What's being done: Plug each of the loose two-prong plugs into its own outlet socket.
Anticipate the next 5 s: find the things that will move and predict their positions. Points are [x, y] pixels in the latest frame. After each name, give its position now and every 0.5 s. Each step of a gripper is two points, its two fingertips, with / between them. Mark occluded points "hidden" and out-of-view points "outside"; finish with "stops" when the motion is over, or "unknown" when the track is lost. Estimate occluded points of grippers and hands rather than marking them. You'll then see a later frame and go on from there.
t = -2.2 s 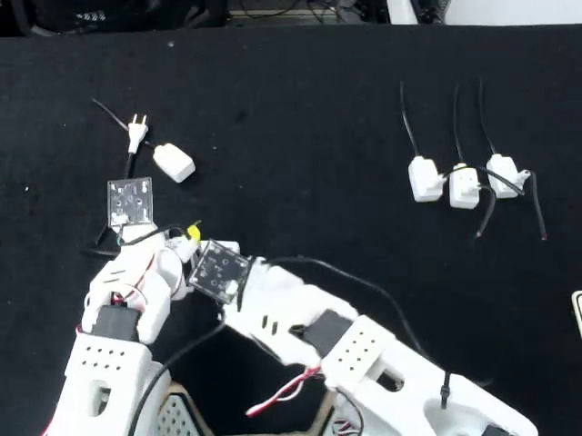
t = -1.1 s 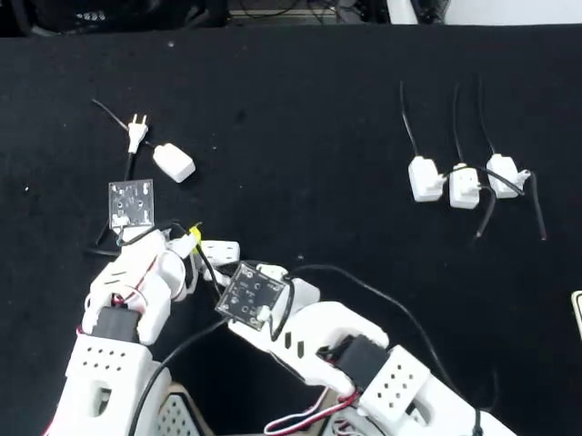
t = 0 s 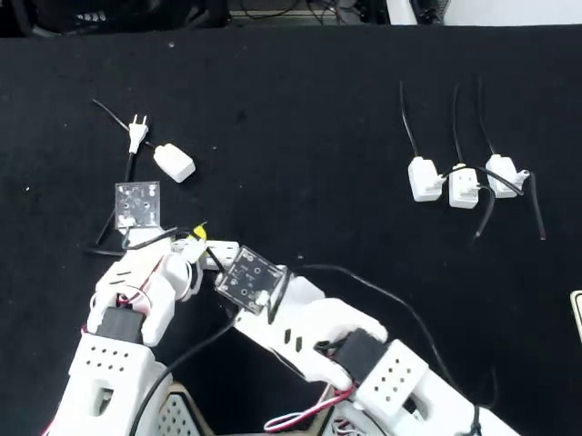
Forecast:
white outlet socket: [216, 254] [216, 254] [216, 255] [216, 256] [216, 256] [222, 256] [228, 255] [232, 255] [232, 254] [232, 254] [237, 254]
left gripper: [201, 231]/[185, 244] [207, 233]/[193, 248] [190, 243]/[181, 250] [190, 241]/[181, 252] [190, 238]/[182, 254] [190, 242]/[181, 255] [189, 246]/[180, 256] [189, 249]/[180, 256] [188, 250]/[179, 256] [188, 250]/[179, 256] [184, 243]/[175, 251]
right gripper: [222, 277]/[227, 267] [225, 271]/[231, 261] [239, 266]/[246, 257] [235, 263]/[243, 255] [230, 261]/[239, 253] [233, 254]/[244, 246] [236, 247]/[248, 239] [238, 243]/[251, 235] [238, 243]/[251, 234] [238, 243]/[251, 234] [246, 238]/[259, 230]

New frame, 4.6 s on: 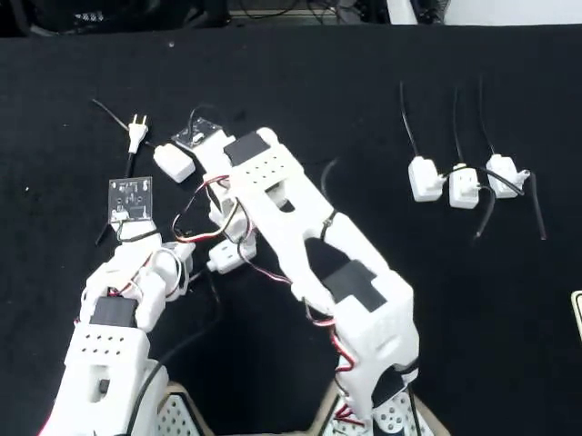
white two-prong plug: [244, 238] [255, 236] [253, 239] [253, 239] [254, 241] [254, 243] [251, 243] hidden hidden hidden [293, 239]
left gripper: [188, 250]/[179, 256] [183, 241]/[174, 250] [183, 241]/[174, 250] [183, 241]/[174, 250] [183, 241]/[174, 250] [179, 240]/[170, 249] [169, 240]/[161, 247] [144, 240]/[136, 247] [115, 241]/[107, 247] [109, 241]/[101, 247] [109, 241]/[101, 247]
right gripper: [238, 243]/[251, 234] [248, 237]/[261, 229] [246, 239]/[259, 231] [247, 239]/[260, 231] [248, 241]/[261, 233] [248, 244]/[261, 236] [246, 246]/[260, 238] [247, 249]/[259, 239] [250, 254]/[258, 241] [260, 264]/[266, 251] [289, 234]/[299, 224]

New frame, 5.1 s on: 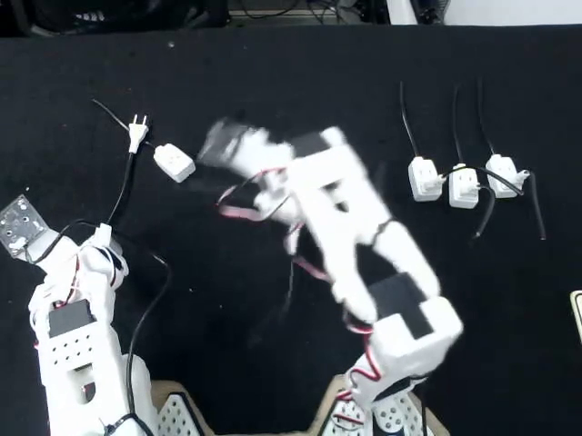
white outlet socket: hidden [387, 171] [385, 177] [382, 185] stops
white two-prong plug: [293, 239] [359, 203] [369, 199] [365, 203] stops
white outlet socket: [174, 162] [174, 162] [174, 162] [174, 162] [174, 162] [174, 162] [174, 162] [177, 160] [177, 160] [161, 169] [142, 185]
left gripper: [109, 241]/[101, 247] [116, 239]/[108, 246] [117, 239]/[109, 245] [117, 239]/[109, 245] [115, 226]/[106, 232] [113, 210]/[102, 215] [135, 176]/[115, 186] [178, 137]/[146, 157] [188, 134]/[158, 162] [176, 145]/[151, 171] [158, 165]/[136, 182]
right gripper: [296, 226]/[306, 216] [368, 196]/[382, 188] [380, 183]/[398, 178] [377, 174]/[399, 171] [346, 201]/[366, 197] [308, 237]/[325, 230] [286, 259]/[300, 251] stops

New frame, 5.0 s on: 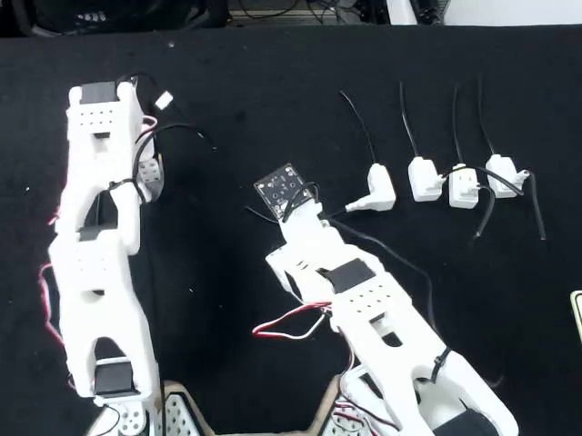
white outlet socket: [142, 185] [138, 238] [159, 294] [158, 291] [181, 293] [181, 293] [181, 293] [232, 286] stops
left gripper: [158, 165]/[136, 182] [160, 223]/[136, 234] [181, 282]/[151, 281] [148, 284]/[117, 284] [170, 294]/[144, 291] [185, 269]/[161, 272] [159, 312]/[133, 307] [226, 310]/[204, 309] [219, 252]/[195, 259] [205, 199]/[186, 218] [184, 205]/[156, 228]
right gripper: [286, 259]/[300, 251] [290, 256]/[305, 248] [290, 256]/[305, 248] [296, 252]/[310, 245] [311, 244]/[326, 238] [346, 230]/[362, 227] stops

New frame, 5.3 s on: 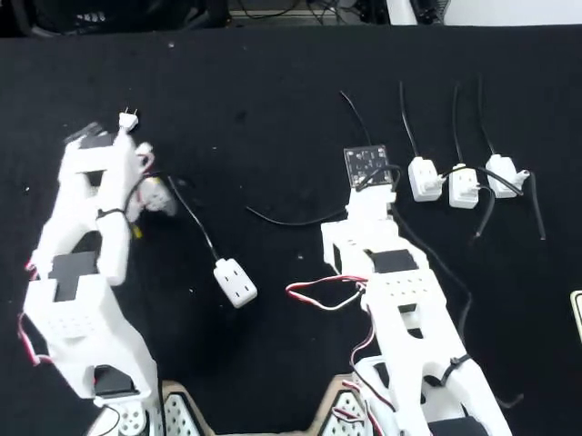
white outlet socket: [235, 282] [235, 282] [231, 286] [228, 287] [227, 288] [245, 273] [256, 263] stops
left gripper: [172, 209]/[138, 233] [194, 193]/[158, 219] [147, 230]/[107, 255] [140, 247]/[99, 264] [174, 279]/[130, 277] [219, 281]/[177, 278] [200, 241]/[162, 245] [146, 190]/[109, 198] [132, 171]/[97, 176] [115, 169]/[100, 171] [126, 170]/[116, 173]

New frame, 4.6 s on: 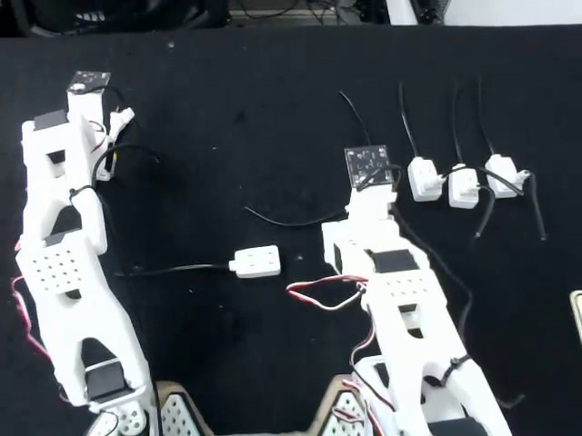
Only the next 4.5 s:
white two-prong plug: [118, 124] [136, 133] [155, 142] [199, 159] [227, 182] [233, 205] [239, 227] [242, 229] [245, 236] [247, 239]
left gripper: [111, 169]/[101, 171] [130, 170]/[119, 173] [148, 170]/[138, 175] [187, 199]/[177, 202] [212, 227]/[202, 228] [217, 243]/[208, 242] [223, 258]/[213, 257] [232, 253]/[222, 252] [245, 246]/[235, 248] [248, 246]/[237, 249]
right gripper: [348, 230]/[365, 227] [348, 230]/[365, 227] [348, 230]/[365, 227] [360, 227]/[376, 225] [367, 224]/[383, 224] [366, 224]/[381, 224] stops

